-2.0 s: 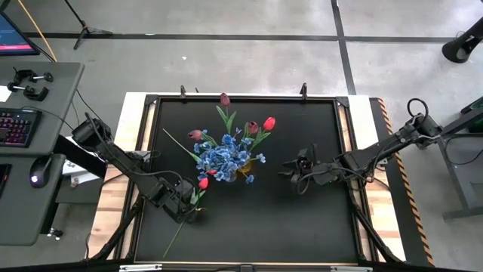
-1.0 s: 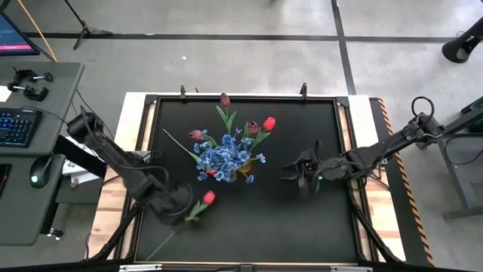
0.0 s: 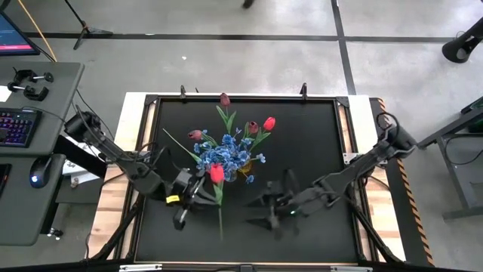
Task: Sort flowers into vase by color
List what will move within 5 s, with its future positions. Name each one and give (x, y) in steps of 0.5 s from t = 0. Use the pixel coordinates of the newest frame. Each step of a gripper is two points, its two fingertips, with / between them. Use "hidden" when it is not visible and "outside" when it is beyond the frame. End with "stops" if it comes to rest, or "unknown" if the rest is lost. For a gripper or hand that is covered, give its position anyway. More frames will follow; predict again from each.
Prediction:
red tulip with green stem: (219, 196) (223, 197) (232, 199) (232, 198) (291, 182) (285, 164) (275, 147) (266, 132) (262, 140) (259, 147) (257, 150)
left gripper: (220, 205)/(220, 202) (225, 208)/(225, 205) (233, 207)/(233, 203) (236, 209)/(235, 201) (211, 218)/(211, 209) (209, 213)/(209, 204) (210, 206)/(209, 198) (209, 199)/(208, 192) (203, 191)/(202, 183) (196, 182)/(196, 174) (198, 174)/(198, 164)
right gripper: (245, 205)/(246, 221) (233, 197)/(233, 214) (229, 200)/(230, 211) (235, 204)/(236, 208) (291, 188)/(291, 191) (284, 169)/(284, 172) (273, 150)/(272, 153) (264, 134)/(262, 137) (269, 138)/(266, 145) (274, 142)/(270, 153) (277, 146)/(272, 159)

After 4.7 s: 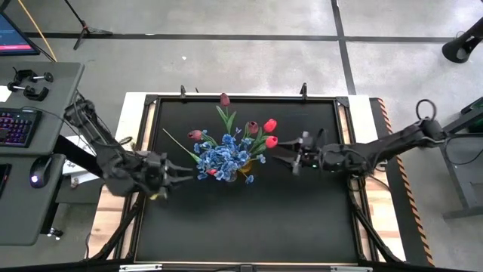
bunch of blue flowers: (226, 158) (224, 154) (223, 151) (220, 147) (212, 141) (213, 142) (220, 147) (225, 150) stops
left gripper: (193, 178)/(193, 169) (201, 170)/(201, 160) (209, 161)/(209, 151) (212, 156)/(212, 145) (205, 156)/(207, 146) (199, 157)/(202, 147) (194, 158)/(197, 149) (192, 158)/(197, 148) (205, 152)/(209, 140) (193, 158)/(202, 147) (192, 155)/(195, 153)
right gripper: (276, 144)/(272, 156) (277, 149)/(273, 161) (277, 154)/(275, 165) (278, 157)/(275, 168) stops

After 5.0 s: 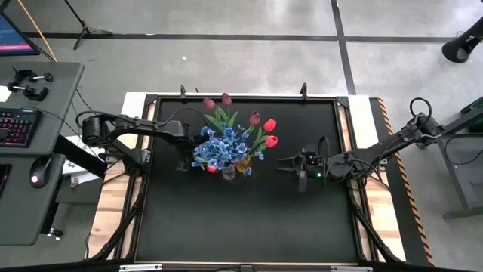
red tulip with green stem: (192, 153) (186, 158) (180, 162) (174, 166) (174, 187) (174, 207) (212, 235) (235, 226) (251, 208) (255, 191) (248, 184)
left gripper: (192, 155)/(195, 153) (185, 159)/(188, 157) (179, 162)/(182, 161) (173, 166)/(176, 165) (172, 186)/(175, 185) (171, 205)/(174, 205) (207, 230)/(210, 228) (232, 224)/(233, 222) (251, 210)/(251, 207) (257, 195)/(256, 192) (251, 188)/(249, 185)
right gripper: (277, 159)/(275, 169) (277, 159)/(276, 169) (277, 159)/(276, 169) (277, 159)/(276, 169) (277, 159)/(276, 170) (277, 159)/(276, 170) (278, 158)/(277, 168) (281, 155)/(280, 166) (284, 153)/(283, 164) stops

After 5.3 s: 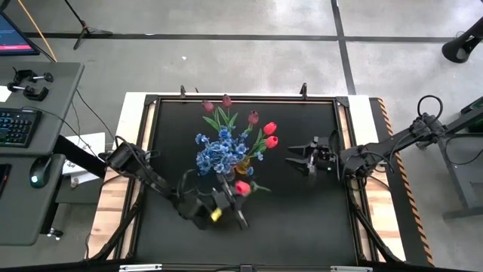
red tulip with green stem: (257, 150) (257, 150) (258, 150) (258, 149) (258, 149) (258, 149) (258, 150) (261, 162) (258, 194) (217, 178) (217, 183)
red tulip with green stem: (252, 187) (237, 185) (235, 182) (236, 174) (236, 168) (236, 164) (234, 161) (229, 163) (226, 163) (230, 159) (230, 158)
red tulip with green stem: (257, 144) (257, 144) (257, 144) (258, 143) (258, 143) (258, 143) (258, 144) (259, 154) (258, 182) (216, 174) (215, 179)
yellow glass vase: (242, 165) (242, 165) (243, 165) (244, 163) (244, 162) (244, 162) (244, 162) (243, 164) (246, 167) (251, 163) (253, 168)
bunch of blue flowers: (225, 153) (224, 153) (224, 152) (224, 151) (224, 149) (224, 148) (224, 147) (224, 147) (223, 146) stops
left gripper: (254, 190)/(253, 187) (240, 185)/(237, 182) (237, 182)/(235, 179) (238, 174)/(235, 171) (238, 169)/(235, 166) (237, 165)/(235, 162) (236, 164)/(234, 160) (233, 165)/(231, 162) (231, 166)/(229, 163) (233, 163)/(230, 161) (233, 162)/(230, 159)
right gripper: (287, 148)/(285, 159) (288, 149)/(285, 161) (289, 150)/(285, 162) (289, 150)/(286, 162) (289, 149)/(286, 161) (289, 149)/(285, 161) (289, 148)/(285, 160) (288, 146)/(285, 157) (289, 145)/(285, 156) (286, 148)/(283, 160) (272, 162)/(270, 175)

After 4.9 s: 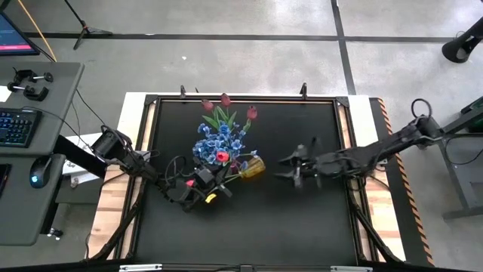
red tulip with green stem: (230, 158) (230, 157) (229, 156) (229, 156) (229, 156) (229, 156) (229, 158) (225, 165) (222, 171) (212, 175) (209, 179)
left gripper: (233, 162)/(230, 159) (233, 161)/(230, 159) (232, 160)/(229, 158) (232, 160)/(229, 158) (232, 160)/(229, 158) (232, 160)/(229, 158) (232, 161)/(229, 159) (228, 168)/(225, 166) (224, 174)/(222, 171) (215, 178)/(213, 175) (212, 182)/(209, 179)
right gripper: (278, 162)/(274, 175) (255, 161)/(255, 174) (239, 157)/(240, 173) (237, 156)/(241, 173) (236, 159)/(241, 175) (238, 164)/(244, 178) (241, 167)/(245, 178) stops

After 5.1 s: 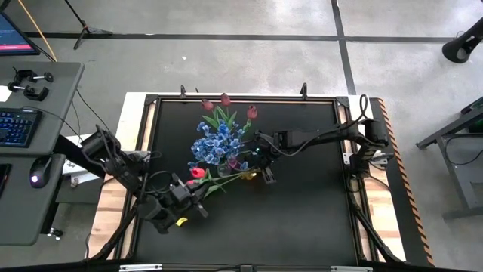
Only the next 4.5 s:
red tulip with green stem: (209, 180) (209, 180) (190, 170) (158, 153) (127, 136) (132, 148) (146, 167) (163, 182) (178, 185) (183, 185)
left gripper: (211, 183)/(209, 180) (211, 184)/(209, 181) (195, 174)/(194, 171) (169, 157)/(168, 154) (142, 139)/(142, 136) (143, 151)/(144, 149) (151, 171)/(153, 168) (166, 186)/(168, 184) (181, 190)/(183, 188) (186, 191)/(189, 188)

